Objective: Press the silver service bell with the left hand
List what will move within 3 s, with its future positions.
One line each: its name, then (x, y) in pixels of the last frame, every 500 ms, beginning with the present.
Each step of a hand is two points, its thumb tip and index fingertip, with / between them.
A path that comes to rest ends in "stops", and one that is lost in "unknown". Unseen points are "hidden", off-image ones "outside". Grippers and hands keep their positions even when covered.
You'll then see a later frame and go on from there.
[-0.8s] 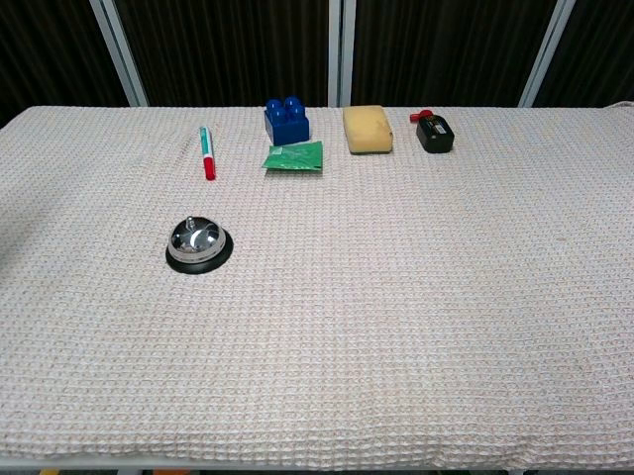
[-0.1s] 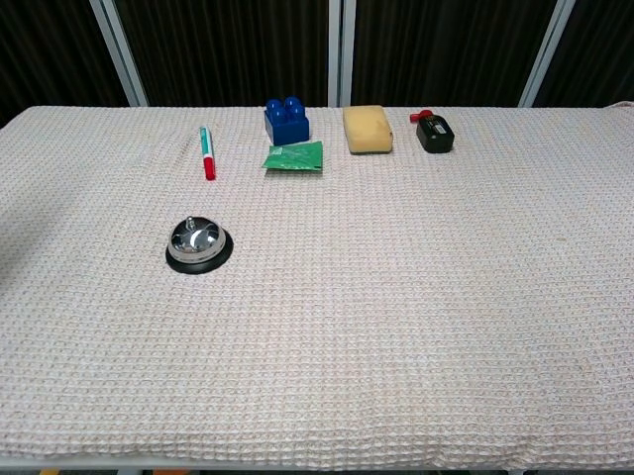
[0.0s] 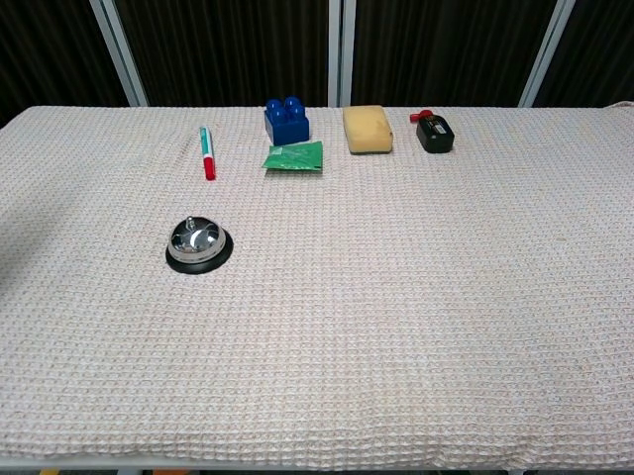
left robot hand: outside (54, 212)/(86, 154) (167, 248)/(198, 188) (218, 250)/(238, 184) (226, 272)/(240, 211) (228, 270)/(244, 207) (231, 256)/(246, 193)

